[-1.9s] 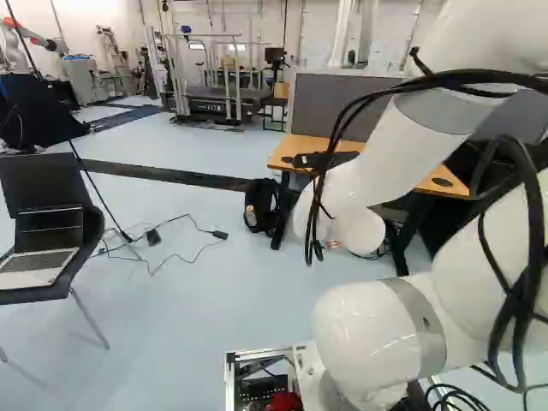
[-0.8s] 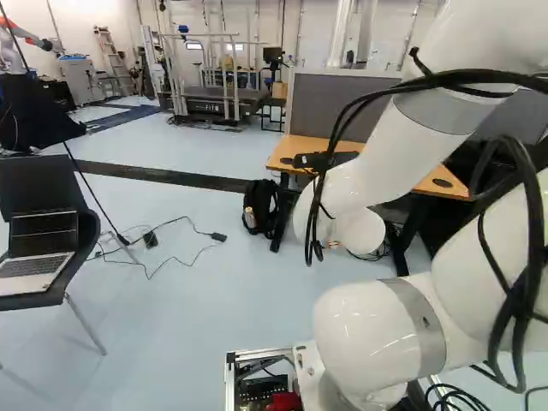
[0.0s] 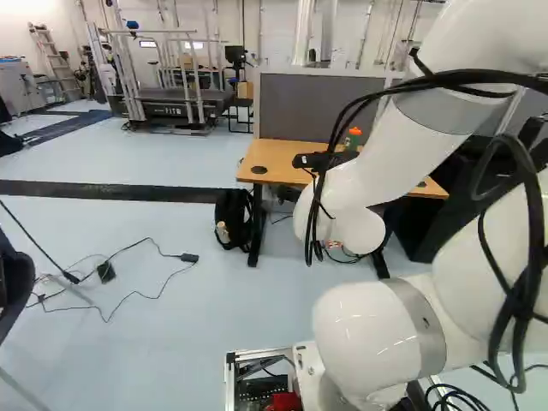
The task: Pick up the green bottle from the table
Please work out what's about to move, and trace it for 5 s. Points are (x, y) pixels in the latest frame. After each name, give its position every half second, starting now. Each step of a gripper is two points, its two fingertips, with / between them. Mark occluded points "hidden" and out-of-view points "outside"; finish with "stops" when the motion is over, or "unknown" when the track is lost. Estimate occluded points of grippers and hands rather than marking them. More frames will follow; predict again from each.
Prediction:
green bottle with orange cap: (352, 146) (331, 150) (313, 152) (294, 156) (282, 160) stops
robot's right gripper: (280, 183)/(317, 182) (280, 183)/(317, 182) (280, 183)/(317, 182) (280, 183)/(317, 182) (280, 183)/(317, 182) (277, 177)/(313, 176) (271, 170)/(305, 169) (268, 164)/(300, 163) (266, 160)/(297, 159) stops

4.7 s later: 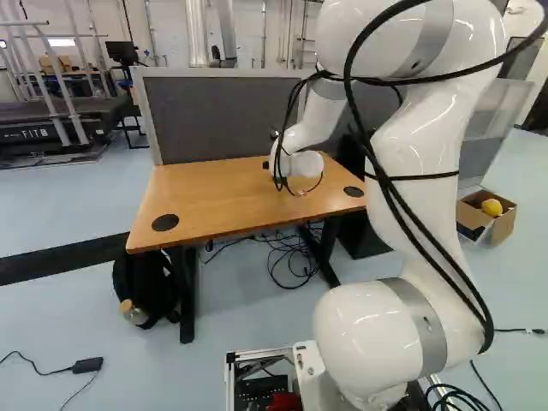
green bottle with orange cap: (280, 162) (281, 161) (281, 160) (282, 159) (283, 158) (285, 156) (288, 155) (290, 159) (292, 166) (294, 173) (297, 180)
robot's right gripper: (265, 162)/(293, 162) (266, 160)/(294, 160) (272, 158)/(287, 158) (273, 157)/(285, 156) (271, 154)/(284, 153) (273, 151)/(286, 151) (275, 150)/(290, 150) (275, 155)/(291, 154) (275, 156)/(291, 155) (278, 160)/(294, 160) (283, 170)/(299, 169)

